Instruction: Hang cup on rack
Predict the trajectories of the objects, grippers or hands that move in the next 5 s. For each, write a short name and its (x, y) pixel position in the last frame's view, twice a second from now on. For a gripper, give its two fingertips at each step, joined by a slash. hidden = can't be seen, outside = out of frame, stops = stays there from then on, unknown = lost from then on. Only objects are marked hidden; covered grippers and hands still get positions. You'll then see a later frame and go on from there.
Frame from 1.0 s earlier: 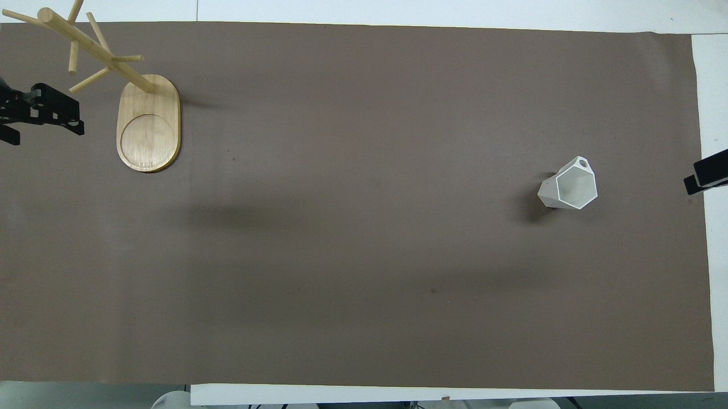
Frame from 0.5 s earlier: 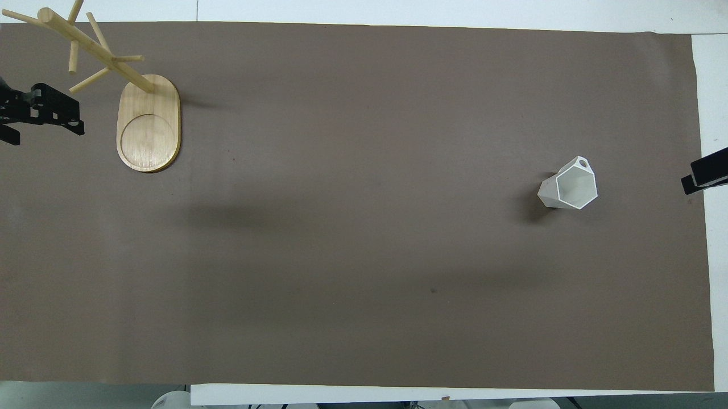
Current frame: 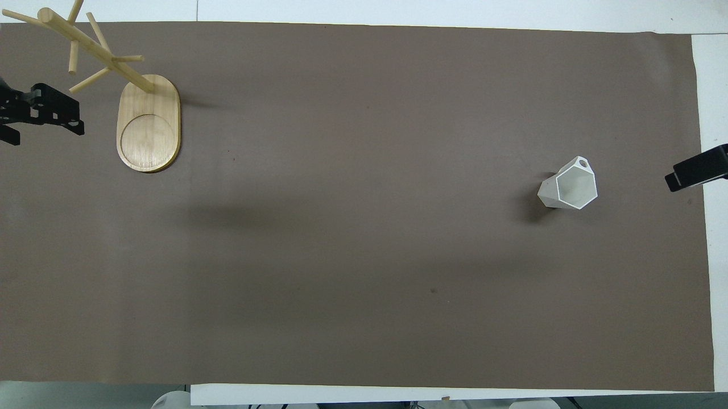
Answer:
white hexagonal cup: (569, 185) (569, 185) (569, 185) (569, 185) (569, 185) (569, 185) (568, 186) (567, 188) (562, 189) (552, 192) (478, 158)
robot's left gripper: (77, 126)/(16, 135) (77, 126)/(16, 135) (77, 126)/(16, 135) (77, 126)/(16, 135) (71, 124)/(9, 134) (67, 124)/(4, 134) (68, 124)/(5, 133) (82, 124)/(19, 132) (85, 126)/(22, 133) (109, 123)/(49, 130) (235, 143)/(181, 154)
robot's right gripper: outside/(676, 181) outside/(706, 168) (694, 138)/(694, 184) (628, 163)/(631, 205) (613, 175)/(613, 218) (594, 185)/(591, 224) (575, 177)/(572, 216) (567, 176)/(563, 215) (555, 177)/(551, 217) (538, 179)/(536, 212) (466, 148)/(468, 184)

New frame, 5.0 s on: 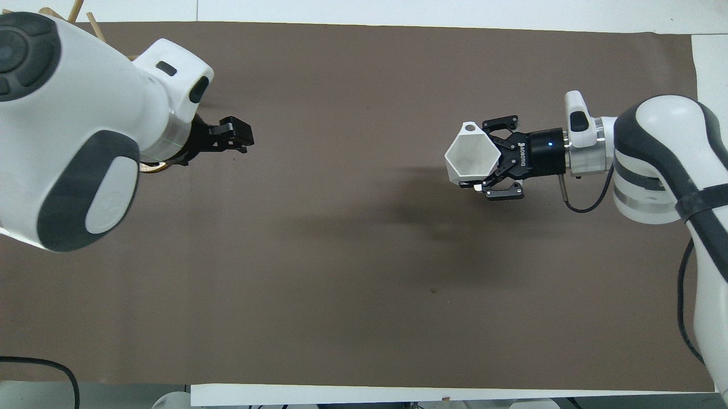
white hexagonal cup: (471, 155) (423, 150) (414, 151) (414, 151) (414, 151) (392, 139) (327, 102) (246, 64) (175, 66) (159, 71) (150, 79)
robot's left gripper: (245, 144)/(191, 156) (324, 136)/(273, 155) (380, 138)/(329, 160) (418, 163)/(375, 182) (402, 166)/(399, 168) (390, 159)/(387, 160) (312, 114)/(310, 115) (231, 79)/(230, 81) (161, 84)/(160, 86) (151, 90)/(151, 92) (140, 97)/(135, 105)
robot's right gripper: (458, 145)/(460, 182) (412, 140)/(411, 179) (407, 142)/(404, 180) (407, 143)/(405, 181) (408, 142)/(405, 180) (413, 136)/(410, 183) (499, 142)/(503, 189) (594, 117)/(588, 167) (709, 140)/(662, 175) outside/(683, 189) outside/(679, 188)

